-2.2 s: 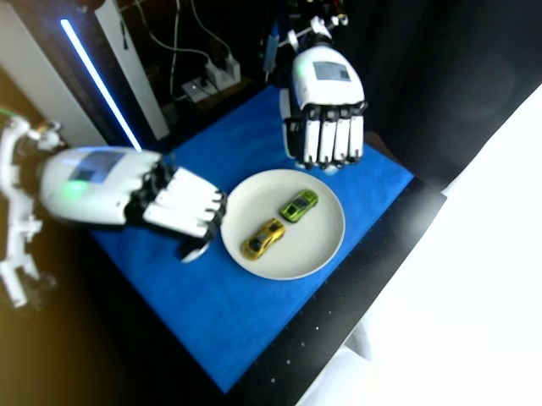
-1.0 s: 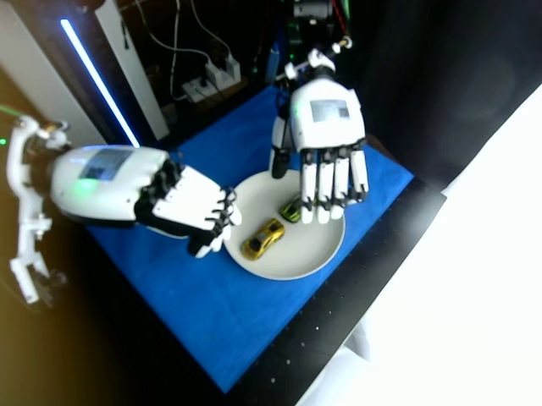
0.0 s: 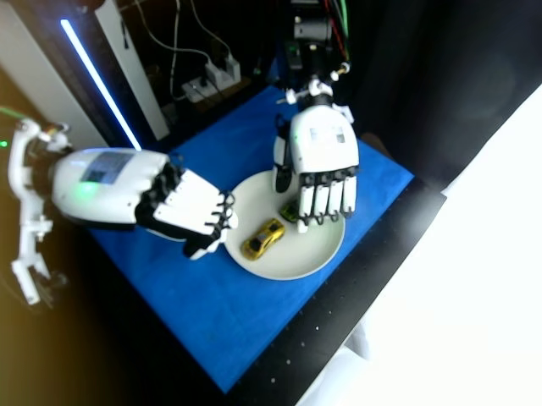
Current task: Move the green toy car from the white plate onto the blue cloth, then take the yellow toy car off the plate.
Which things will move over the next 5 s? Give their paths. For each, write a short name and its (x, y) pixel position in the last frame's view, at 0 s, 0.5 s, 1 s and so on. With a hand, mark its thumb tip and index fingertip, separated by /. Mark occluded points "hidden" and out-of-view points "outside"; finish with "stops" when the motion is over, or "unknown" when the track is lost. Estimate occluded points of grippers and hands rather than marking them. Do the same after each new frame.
green toy car: (299, 206) (300, 206) (300, 206) (297, 201) (291, 174) (269, 133) (256, 131) (243, 141) stops
left robot hand: (200, 202) (199, 203) (199, 203) (198, 204) (196, 209) (191, 219) (191, 226) (189, 230) (207, 222) (236, 212) (261, 210)
right robot hand: (280, 190)/(302, 230) (288, 194)/(303, 230) (294, 198)/(304, 228) (293, 194)/(305, 214) (288, 169)/(298, 184) (265, 129)/(265, 145) (252, 127)/(255, 140) (227, 115)/(254, 151) (241, 109)/(273, 141) (262, 105)/(295, 129) (271, 106)/(306, 126)

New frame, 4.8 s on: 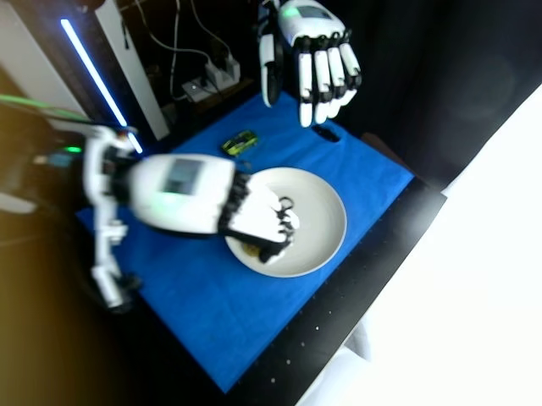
yellow toy car: (265, 236) (265, 236) (265, 236) (265, 236) (265, 236) (265, 238) (266, 239) (267, 243) (264, 244) (260, 242) (245, 232)
left robot hand: (258, 206) (264, 216) (263, 222) (263, 224) (263, 226) (263, 228) (263, 230) (262, 232) (259, 233) (255, 230) (238, 217)
right robot hand: (270, 105)/(306, 125) (272, 107)/(306, 126) (265, 109)/(299, 128) (263, 111)/(297, 129) (263, 110)/(295, 129) (263, 110)/(295, 129) (263, 109)/(294, 128) (262, 108)/(293, 126) (263, 109)/(294, 126) (272, 110)/(291, 119) (272, 111)/(291, 121)

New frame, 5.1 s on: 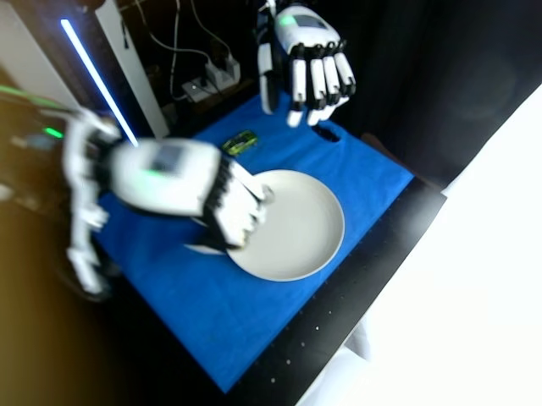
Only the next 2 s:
yellow toy car: (238, 228) (194, 189) (172, 178) (179, 172) (186, 165)
left robot hand: (230, 211) (186, 174) (164, 162) (170, 151) (163, 151)
right robot hand: (268, 112)/(292, 125) (265, 111)/(298, 128) (266, 111)/(298, 130) (267, 111)/(294, 126) (280, 108)/(290, 107)

